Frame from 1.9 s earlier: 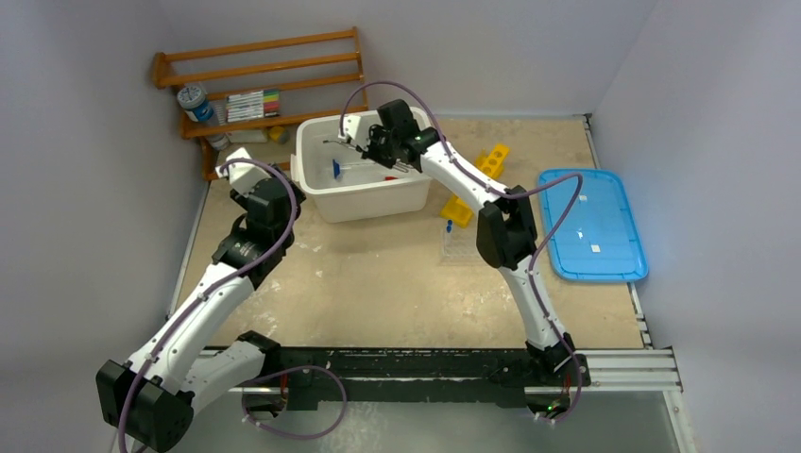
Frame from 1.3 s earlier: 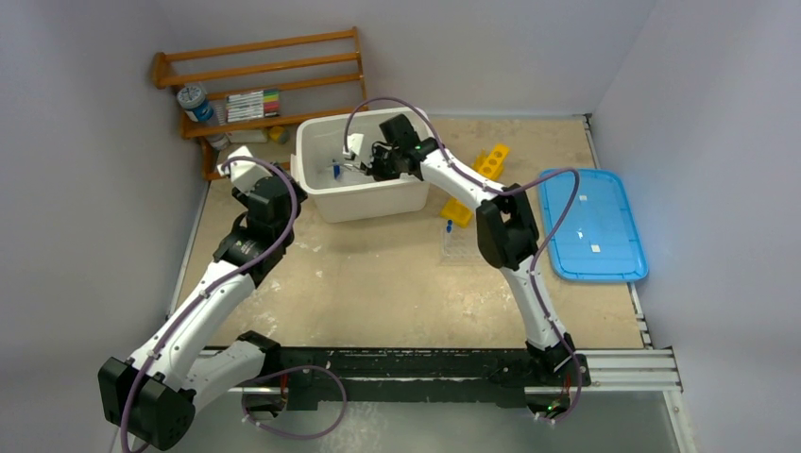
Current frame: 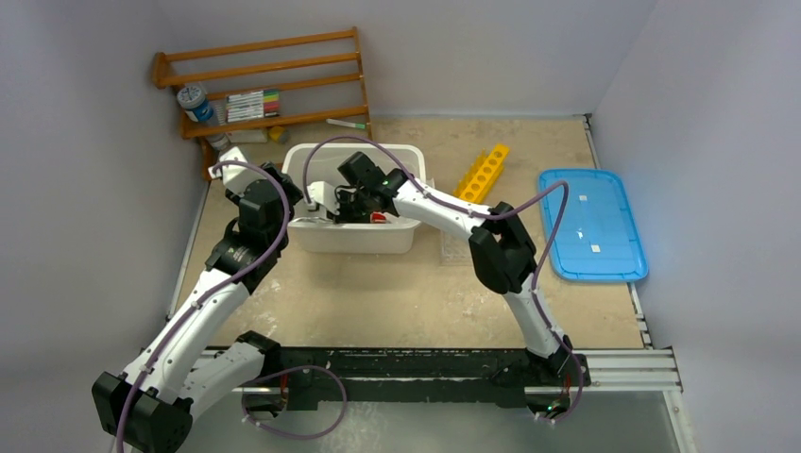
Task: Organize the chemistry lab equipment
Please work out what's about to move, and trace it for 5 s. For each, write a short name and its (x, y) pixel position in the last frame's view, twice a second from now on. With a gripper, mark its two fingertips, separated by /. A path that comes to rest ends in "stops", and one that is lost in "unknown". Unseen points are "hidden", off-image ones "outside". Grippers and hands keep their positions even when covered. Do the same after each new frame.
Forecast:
robot's left gripper: (267, 188)/(286, 175) (267, 188)/(286, 175) (268, 188)/(287, 175) (267, 188)/(287, 175) (285, 179)/(304, 169) (336, 177)/(357, 172) (333, 170)/(354, 165) (331, 170)/(353, 165) (321, 171)/(343, 165) stops
robot's right gripper: (345, 225)/(345, 225) (347, 227)/(347, 221) (350, 230)/(351, 215) (368, 175)/(375, 156) (420, 139)/(433, 129) (539, 151)/(551, 154) (539, 188)/(545, 190) (493, 143)/(518, 151) (485, 149)/(509, 161) (473, 167)/(492, 175) (479, 169)/(491, 174)

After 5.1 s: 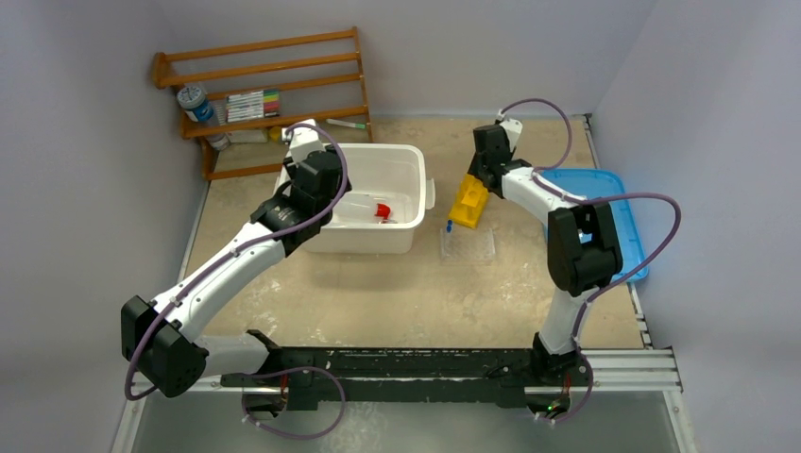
yellow test tube rack: (477, 186) (488, 179) (493, 179) (492, 179) (492, 179) (496, 179) (505, 179) (515, 179) stops
robot's left gripper: (316, 175)/(338, 169) (316, 175)/(338, 169) (316, 175)/(338, 169) (358, 125)/(378, 119) (385, 135)/(405, 130) (356, 128)/(376, 121) (346, 128)/(366, 120) (343, 127)/(363, 119) (333, 135)/(354, 128) (330, 142)/(350, 135) (330, 151)/(351, 144)
robot's right gripper: (480, 167)/(492, 171) (490, 158)/(506, 159) (492, 154)/(515, 155) (501, 146)/(501, 146) (485, 175)/(485, 175) (492, 191)/(492, 191) (520, 194)/(520, 194) (515, 164)/(529, 168) (511, 131)/(534, 138) (521, 143)/(522, 144) (536, 132)/(536, 132)

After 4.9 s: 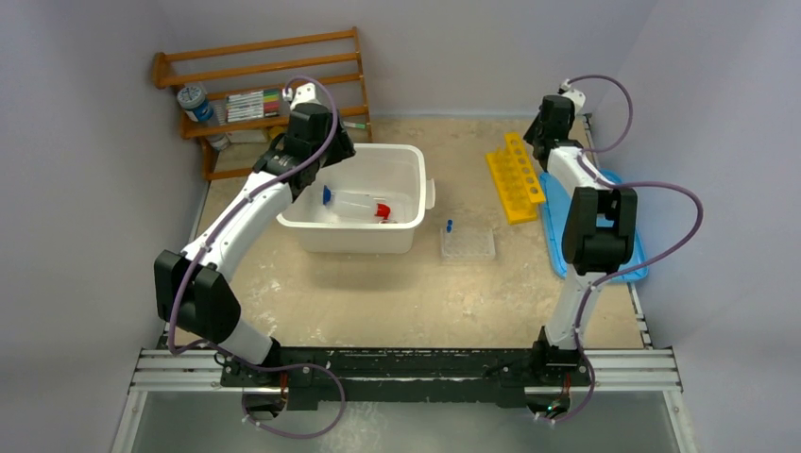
blue bin lid: (592, 225) (592, 225) (592, 225) (592, 225) (592, 225) (592, 225) (592, 225) (585, 232) (581, 226) (587, 175) (529, 127)
yellow test tube rack: (516, 179) (512, 179) (495, 184) (477, 189) stops
robot's left gripper: (330, 149)/(351, 142) (332, 152)/(352, 146) (333, 156)/(353, 149) (334, 156)/(355, 149) (335, 161)/(355, 155) (331, 159)/(352, 153) (339, 162)/(359, 156) (338, 163)/(358, 158) (338, 165)/(358, 159) (344, 168)/(363, 162) (335, 142)/(354, 136)
robot's right gripper: (536, 133)/(536, 133) (521, 141)/(521, 141) (493, 142)/(493, 142) (457, 154)/(457, 154) (469, 158)/(469, 158) (554, 150)/(562, 154) (535, 194)/(545, 199) (542, 193)/(542, 193) (570, 168)/(570, 168) (569, 115)/(569, 115) (510, 93)/(510, 93)

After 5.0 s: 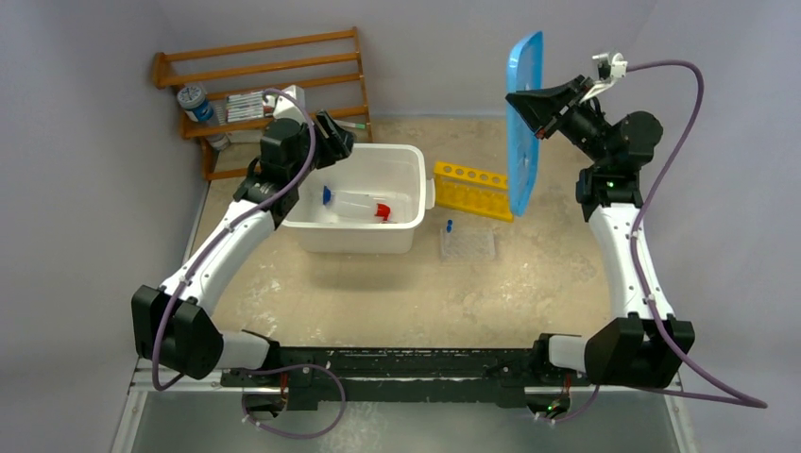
blue bin lid: (524, 124) (477, 128) (457, 141) (445, 149) (442, 153) (436, 153) (442, 138) (446, 124) (419, 105) (345, 64) (303, 56)
robot's left gripper: (335, 141)/(354, 135) (323, 98)/(345, 97) (380, 111)/(378, 135) (401, 111)/(396, 138) (416, 126)/(410, 153) (401, 145)/(400, 148) (397, 143)/(397, 149) (384, 120)/(385, 127) (381, 113)/(380, 118) (308, 67)/(308, 68) (250, 90)/(249, 88)
robot's right gripper: (508, 93)/(508, 93) (479, 135)/(479, 135) (465, 134)/(465, 134) (465, 147)/(465, 147) (474, 155)/(474, 155) (474, 140)/(474, 140) (496, 95)/(478, 72) (520, 94)/(513, 94) (481, 99)/(474, 99) (497, 103)/(493, 102) (447, 111)/(440, 111)

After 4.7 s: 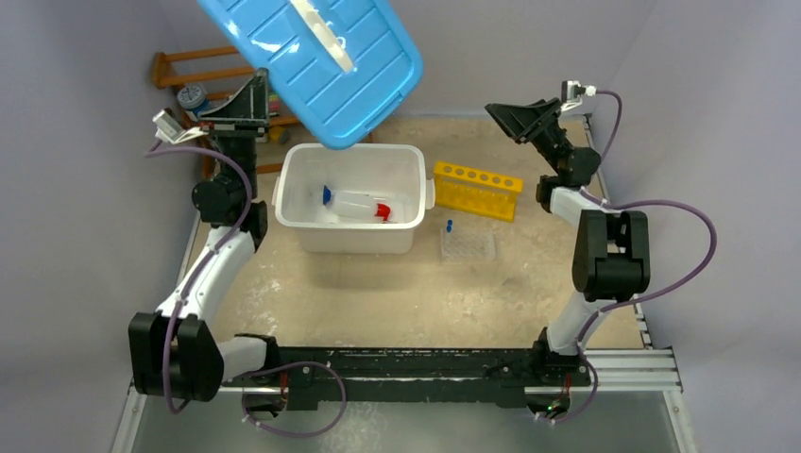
blue bin lid: (310, 45) (297, 66) (303, 67) (310, 68) (319, 76) (343, 117) (350, 173) (354, 180) (359, 180) (358, 168) (360, 179)
robot's left gripper: (263, 68)/(263, 68) (258, 94)/(257, 92) (266, 94)/(265, 93) (283, 101)/(282, 101) (295, 122)/(296, 122) (276, 155)/(286, 153) (285, 145)/(298, 139) (303, 148)/(316, 142) (311, 164)/(322, 158) (314, 163)/(324, 156) (318, 166)/(327, 160)
robot's right gripper: (490, 105)/(485, 105) (410, 112)/(401, 107) (389, 112)/(380, 110) (384, 101)/(377, 99) (383, 116)/(382, 117) (402, 143)/(402, 144) (408, 179)/(408, 181) (412, 188)/(412, 190) (420, 185)/(417, 195) (416, 161)/(421, 163) (432, 193)/(444, 193)

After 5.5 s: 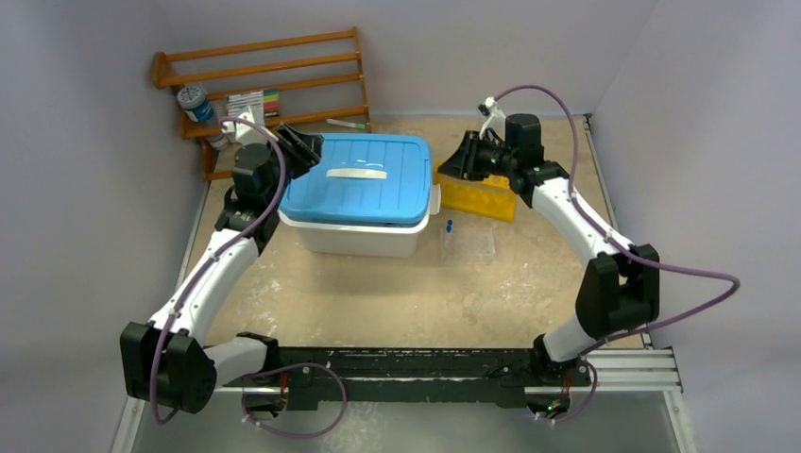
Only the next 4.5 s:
robot's left gripper: (306, 145)/(320, 137) (278, 152)/(295, 140) (266, 152)/(285, 139) (276, 163)/(286, 155) (281, 172)/(290, 165) (282, 174)/(290, 168) (281, 164)/(291, 157) (287, 165)/(296, 157) (294, 165)/(302, 158) (295, 175)/(304, 168)
robot's right gripper: (440, 169)/(445, 169) (431, 117)/(440, 117) (414, 126)/(423, 125) (410, 128)/(417, 127) (411, 142)/(417, 141) (410, 136)/(419, 134) (401, 134)/(401, 134) (416, 188)/(416, 188) stops

